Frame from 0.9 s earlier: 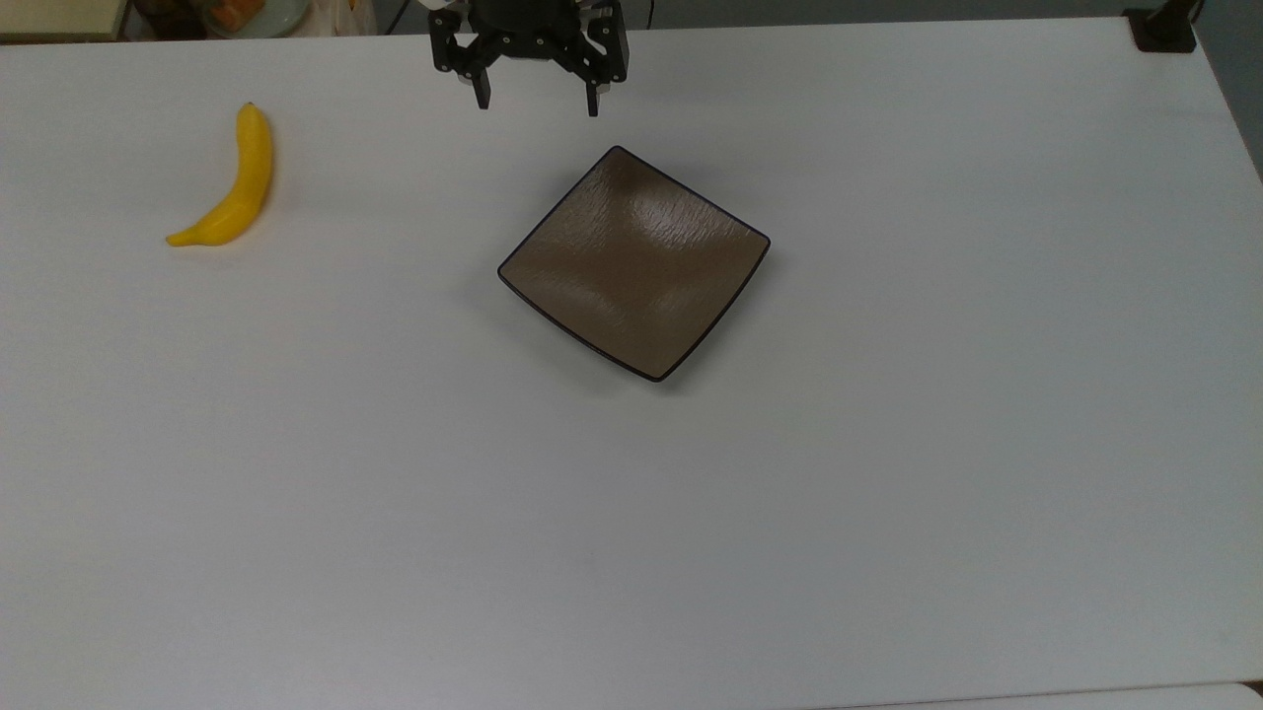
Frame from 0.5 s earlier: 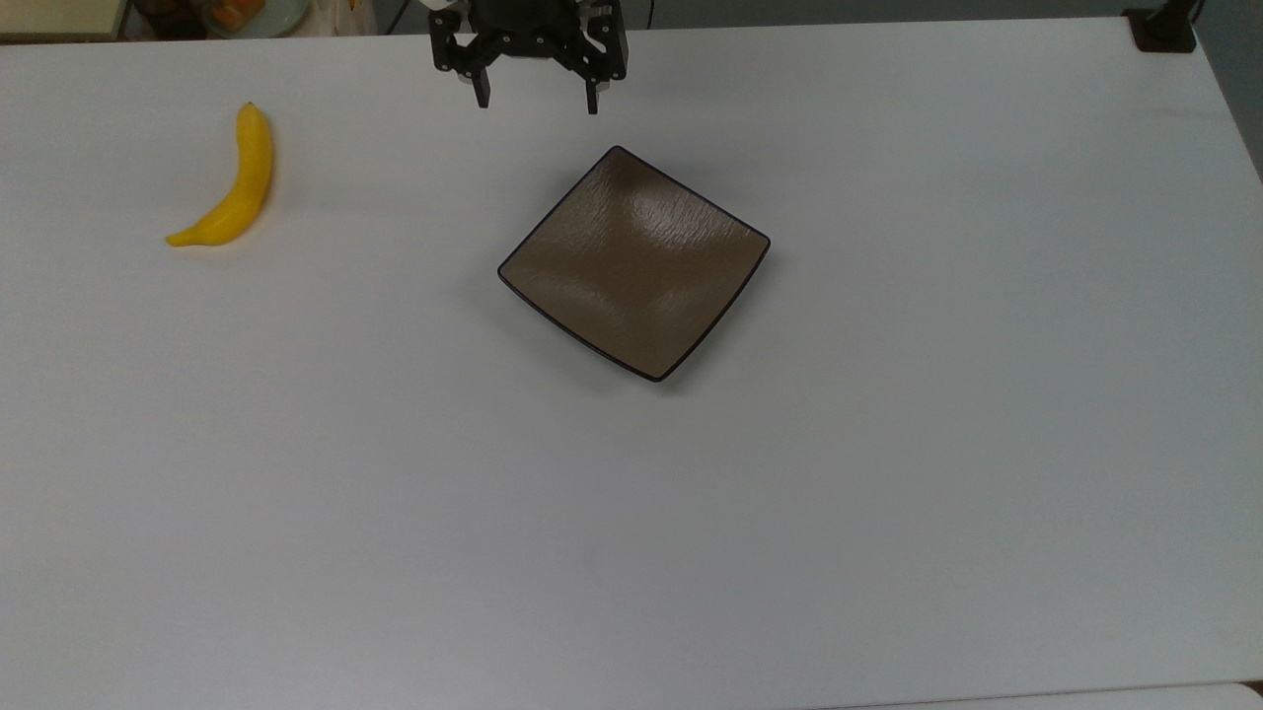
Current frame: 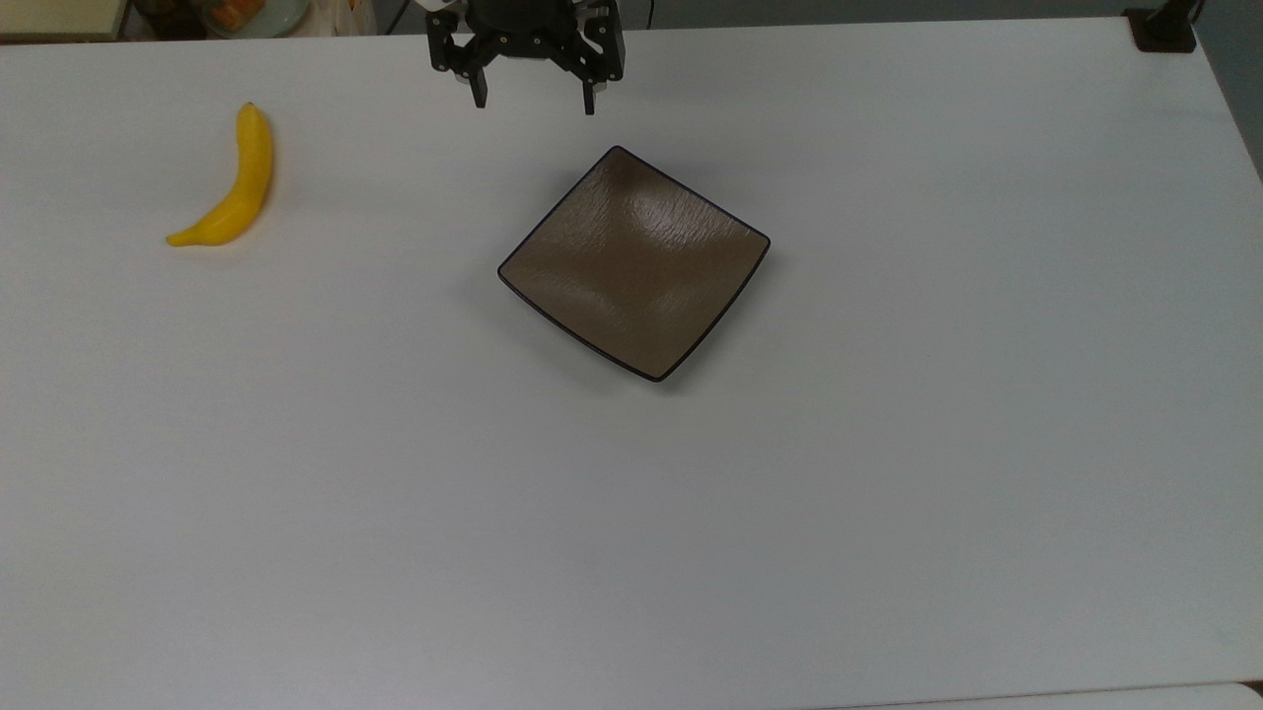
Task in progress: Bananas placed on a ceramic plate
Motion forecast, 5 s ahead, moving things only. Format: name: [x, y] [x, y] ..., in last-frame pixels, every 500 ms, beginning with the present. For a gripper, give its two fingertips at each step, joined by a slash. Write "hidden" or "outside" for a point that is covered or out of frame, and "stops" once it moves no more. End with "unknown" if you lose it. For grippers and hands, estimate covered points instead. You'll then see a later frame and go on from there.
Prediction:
yellow banana: [241, 191] [241, 191] [241, 191] [241, 191] [239, 191] [234, 190] [269, 197] [386, 228] [557, 249] [598, 263] [624, 266]
gripper: [487, 101]/[586, 106] [422, 113]/[517, 127] [248, 101]/[337, 117] [210, 133]/[290, 154] [212, 164]/[286, 180] [241, 179]/[265, 183] [273, 184]/[299, 186] [397, 221]/[425, 222] [570, 227]/[599, 226] [596, 228]/[672, 220] [565, 217]/[659, 210]

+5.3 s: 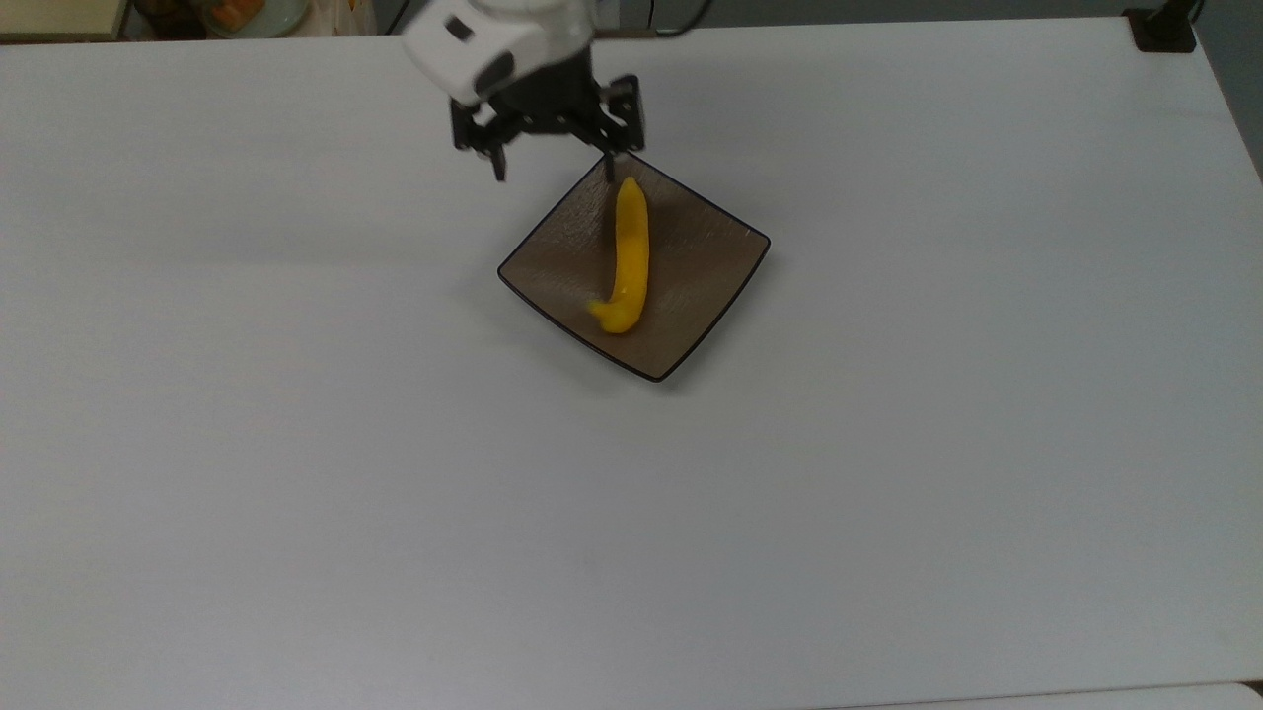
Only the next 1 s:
gripper: [506, 174]/[606, 174] [405, 84]/[511, 96] [413, 93]/[516, 100]

